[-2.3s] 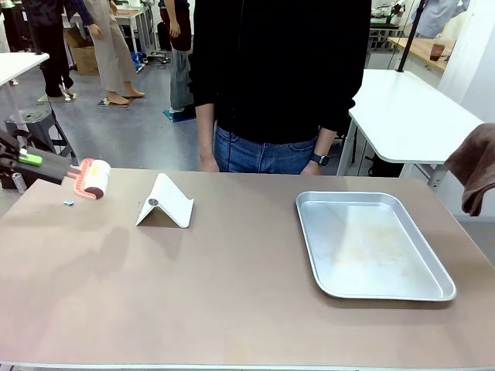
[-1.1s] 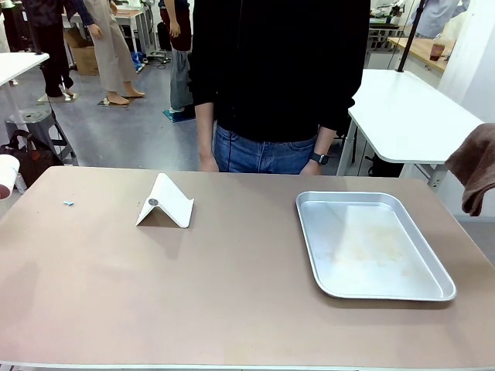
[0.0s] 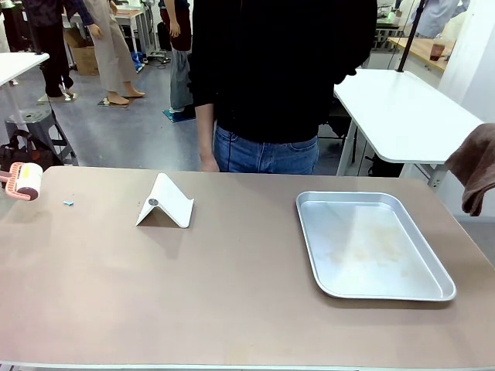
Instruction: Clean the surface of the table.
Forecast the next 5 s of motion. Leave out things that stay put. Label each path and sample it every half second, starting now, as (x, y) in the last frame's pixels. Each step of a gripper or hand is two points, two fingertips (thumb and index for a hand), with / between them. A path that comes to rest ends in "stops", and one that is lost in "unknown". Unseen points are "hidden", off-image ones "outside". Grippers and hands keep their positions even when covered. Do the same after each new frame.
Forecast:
pink lint roller with black handle: (11, 179) (18, 184) (25, 187) (33, 189) (48, 186) (63, 183) (74, 180) (53, 183) (25, 189) (8, 192) hidden
small blue paper scrap: (68, 203) (68, 203) (68, 203) (68, 203) hidden hidden (101, 186) (68, 188) (27, 189) (2, 190) hidden
robot's left gripper: outside outside outside (1, 181)/outside (23, 178)/(20, 185) (40, 176)/(37, 182) (56, 172)/(52, 177) (28, 143)/(26, 150) outside outside outside

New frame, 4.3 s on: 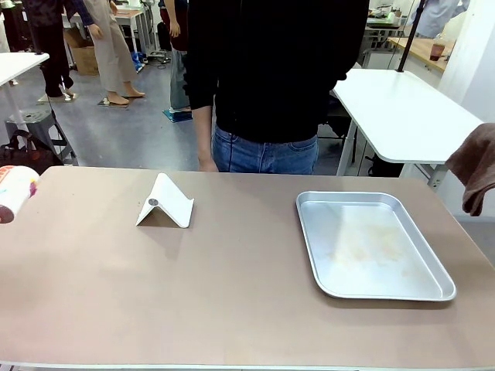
pink lint roller with black handle: (8, 192) hidden hidden (0, 170) (0, 170) (2, 169) (3, 168) (34, 153) (83, 162) (122, 172) (130, 175)
brown towel: (476, 164) (476, 164) (476, 164) (476, 164) (476, 164) (474, 162) (472, 160) (397, 159) (341, 161) (304, 161) (300, 165)
small blue paper scrap: (2, 190) hidden hidden hidden hidden hidden hidden (41, 153) (106, 167) (154, 182) (161, 187)
human hand on the right: outside outside (316, 178)/(320, 189) (302, 181)/(305, 192) (301, 181)/(304, 192) (301, 181)/(304, 192) (302, 181)/(305, 192) (302, 182)/(306, 192) outside outside outside
robot's left gripper: outside outside outside outside outside outside outside outside (60, 146)/(57, 155) (91, 152)/(89, 160) (98, 156)/(95, 164)
robot's right gripper: outside outside outside outside outside outside outside (406, 140)/(407, 137) (329, 142)/(329, 140) (315, 139)/(315, 137) (309, 143)/(309, 141)

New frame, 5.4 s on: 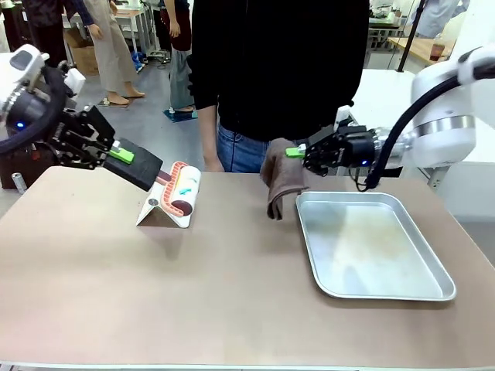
pink lint roller with black handle: (155, 178) (159, 184) (163, 190) (166, 194) stops
brown towel: (283, 175) (271, 193) (258, 211) (249, 222) (246, 222) (242, 223) (249, 230) (256, 235) (261, 238) (264, 241) (265, 242)
small blue paper scrap: (185, 191) (186, 197) (187, 203) stops
robot's left gripper: (132, 161)/(127, 168) (143, 173)/(138, 179) (150, 178)/(144, 183) (149, 179)/(143, 184) (156, 176)/(150, 180) (159, 177)/(153, 181) (159, 178)/(152, 182) (159, 178)/(152, 182) (159, 178)/(152, 182) (164, 172)/(144, 183) (164, 166)/(139, 180)
robot's right gripper: (287, 156)/(287, 154) (255, 184)/(254, 182) (248, 195)/(247, 194) (247, 200)/(247, 198) (238, 202)/(237, 201) (240, 202)/(240, 200) (260, 218)/(259, 216) (270, 221)/(269, 220) (277, 224)/(276, 223) (292, 225)/(266, 214) (289, 225)/(264, 214)

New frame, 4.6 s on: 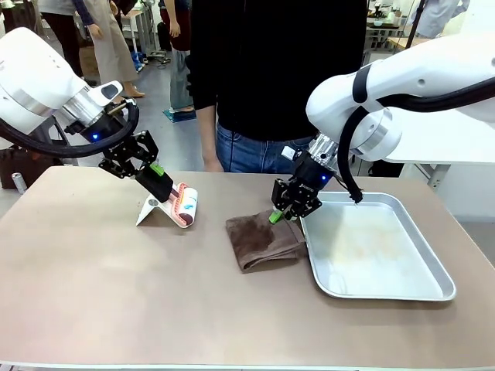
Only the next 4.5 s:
robot's left gripper: (163, 174)/(148, 183) (162, 163)/(136, 179) (141, 142)/(113, 161) (84, 127)/(64, 160) outside/(6, 183) outside outside stops
robot's right gripper: (287, 226)/(268, 217) (287, 224)/(264, 215) (291, 201)/(266, 189) (330, 167)/(319, 137) (404, 142)/(428, 95) (434, 152)/(466, 106) (418, 169)/(431, 127) stops

